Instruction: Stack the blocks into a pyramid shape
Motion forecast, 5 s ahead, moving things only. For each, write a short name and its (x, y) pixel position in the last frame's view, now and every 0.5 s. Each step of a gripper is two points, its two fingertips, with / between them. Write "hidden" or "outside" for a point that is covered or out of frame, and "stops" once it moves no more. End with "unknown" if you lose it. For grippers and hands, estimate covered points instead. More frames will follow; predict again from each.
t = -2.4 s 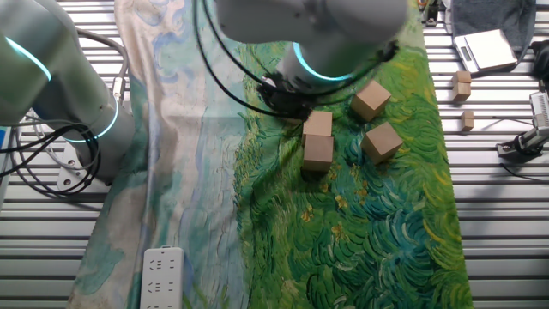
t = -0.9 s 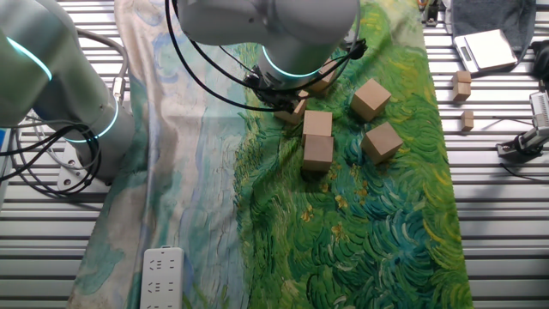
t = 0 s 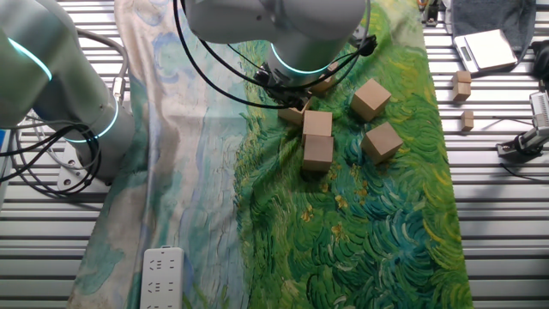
gripper: (276, 99)/(276, 99) (280, 97)/(280, 97) (282, 98)/(282, 98) (277, 105)/(277, 105) (269, 107)/(269, 107) (274, 103)/(274, 103) (283, 99)/(283, 99) (280, 105)/(280, 105) (277, 110)/(277, 110) (279, 115)/(279, 115) (286, 109)/(286, 109)

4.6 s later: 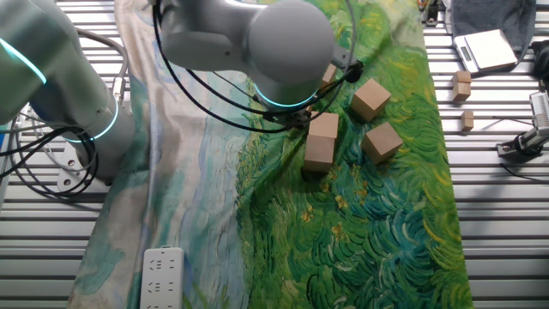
gripper: (280, 115)/(280, 115) (288, 107)/(288, 107) (299, 101)/(299, 101) (304, 99)/(304, 99) (299, 99)/(299, 99) (282, 95)/(282, 95) (279, 95)/(279, 95) (288, 96)/(288, 96) (294, 97)/(294, 97) (288, 92)/(288, 92) (283, 92)/(283, 92)

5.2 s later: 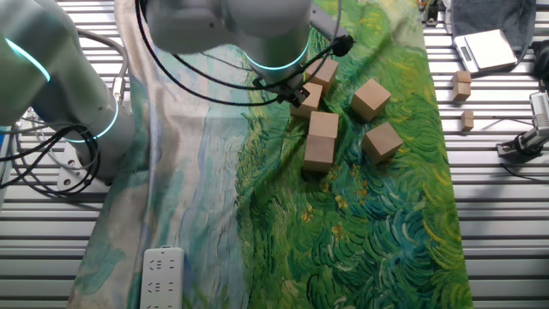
wooden cube: (305, 100) (311, 103) (316, 104) (317, 104) (315, 104) (315, 104) (318, 104) (321, 103) (316, 104) stops
gripper: (284, 94)/(284, 94) (290, 99)/(290, 99) (300, 102)/(300, 102) (299, 102)/(299, 102) (287, 101)/(287, 101) (288, 91)/(288, 91) (297, 93)/(297, 93) (303, 96)/(303, 96) (298, 98)/(298, 98) (293, 88)/(293, 88) (294, 84)/(294, 84)

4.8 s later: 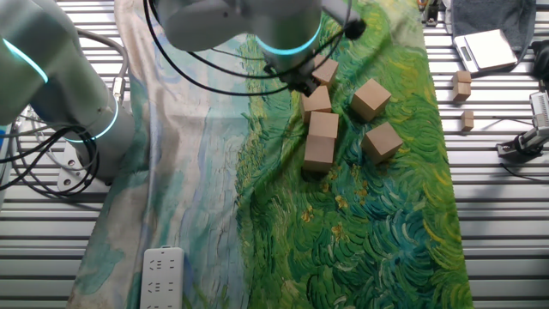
gripper: (294, 85)/(294, 85) (288, 77)/(288, 77) (271, 66)/(278, 68) (276, 72)/(285, 73) (293, 84)/(317, 84) (298, 85)/(333, 83) (298, 88)/(332, 86) (292, 85)/(327, 84) (289, 88)/(323, 87) stops

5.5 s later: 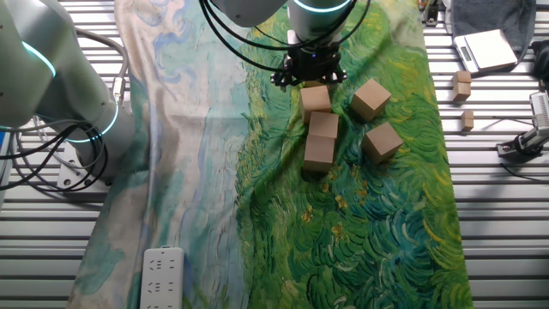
gripper: (286, 88)/(329, 86) (290, 91)/(327, 90) (295, 93)/(329, 92) (295, 95)/(328, 93) (297, 95)/(326, 94) (300, 96)/(325, 94) (304, 94)/(329, 93) (306, 93)/(331, 93) (308, 93)/(333, 93) (311, 95)/(337, 95) (312, 96)/(337, 95)

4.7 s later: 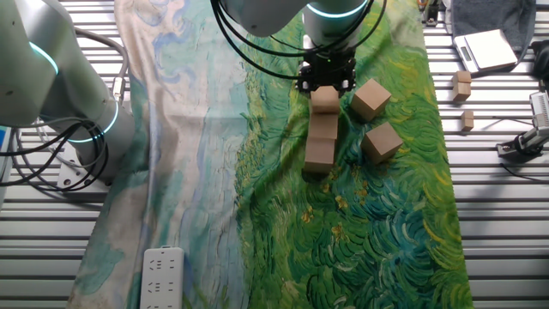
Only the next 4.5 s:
gripper: (311, 95)/(337, 95) (312, 97)/(337, 96) (312, 100)/(338, 100) (308, 103)/(334, 103) (308, 104)/(333, 103) (308, 105)/(333, 104) (303, 105)/(336, 103) (295, 95)/(333, 95) (276, 79)/(319, 84) (274, 71)/(296, 77)

